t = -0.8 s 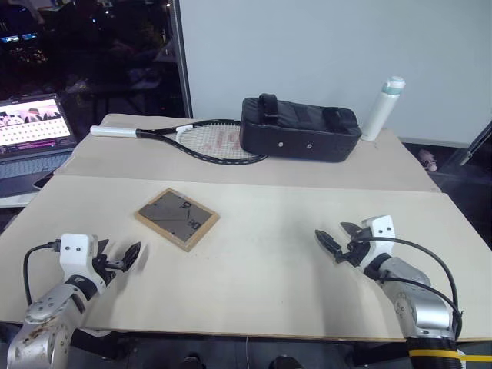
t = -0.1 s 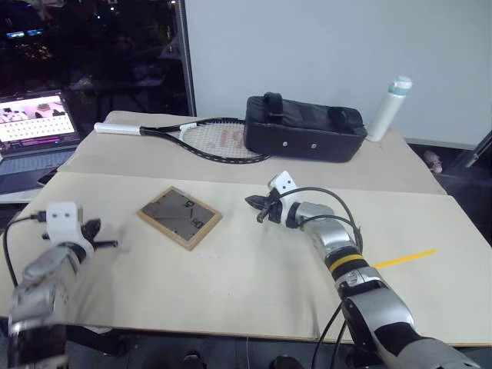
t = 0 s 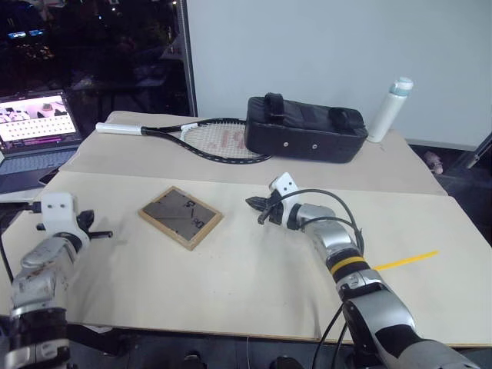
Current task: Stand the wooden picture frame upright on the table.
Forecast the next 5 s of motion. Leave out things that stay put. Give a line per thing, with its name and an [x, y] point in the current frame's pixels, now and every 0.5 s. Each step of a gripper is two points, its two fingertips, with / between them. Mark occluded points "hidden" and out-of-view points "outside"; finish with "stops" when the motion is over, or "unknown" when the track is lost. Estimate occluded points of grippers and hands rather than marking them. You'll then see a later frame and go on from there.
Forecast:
wooden picture frame: [180, 218] [188, 214] [241, 220] [241, 223] [241, 222] [237, 227] [232, 233] [234, 234] [237, 234] [238, 230] [250, 218]
left gripper: [91, 210]/[94, 211] [145, 197]/[147, 198] [209, 193]/[211, 194] [191, 198]/[193, 200] [220, 228]/[222, 230] [213, 232]/[215, 233] [194, 227]/[196, 226] [212, 242]/[218, 235] [236, 252]/[243, 242] [236, 250]/[241, 243] [240, 240]/[243, 237]
right gripper: [245, 201]/[247, 199] [279, 207]/[281, 205] [294, 206]/[296, 204] [280, 211]/[281, 210] [268, 229]/[269, 227] [267, 237]/[269, 235] [270, 241]/[272, 240] [270, 238]/[272, 236] [260, 240]/[261, 238] [269, 230]/[270, 229] [273, 206]/[275, 202]

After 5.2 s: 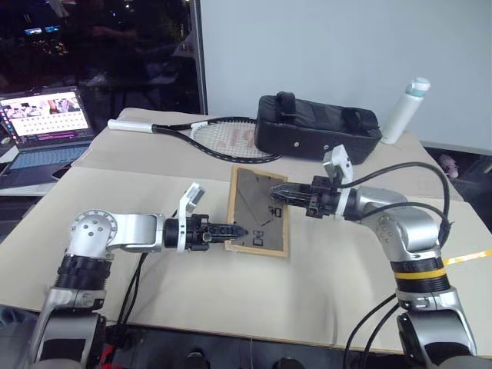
wooden picture frame: [258, 211] [263, 216] [264, 224] [242, 227] [247, 236] [249, 245] [259, 221] [289, 168] [292, 184] [290, 194] [293, 198]
left gripper: [246, 235]/[249, 232] [249, 238]/[252, 236] [244, 241]/[248, 240] [226, 243]/[229, 241] [228, 248]/[232, 247] [230, 255]/[234, 254] [216, 238]/[221, 245] [181, 207]/[188, 232] [188, 190]/[198, 217] [190, 188]/[199, 215] [190, 187]/[201, 212]
right gripper: [269, 194]/[271, 188] [254, 212]/[266, 189] [248, 263]/[271, 217] [295, 246]/[301, 210] [288, 237]/[292, 208] [280, 226]/[284, 204] [284, 218]/[288, 207] [293, 207]/[301, 198] [291, 219]/[296, 214] [288, 230]/[293, 225] [308, 248]/[316, 237]

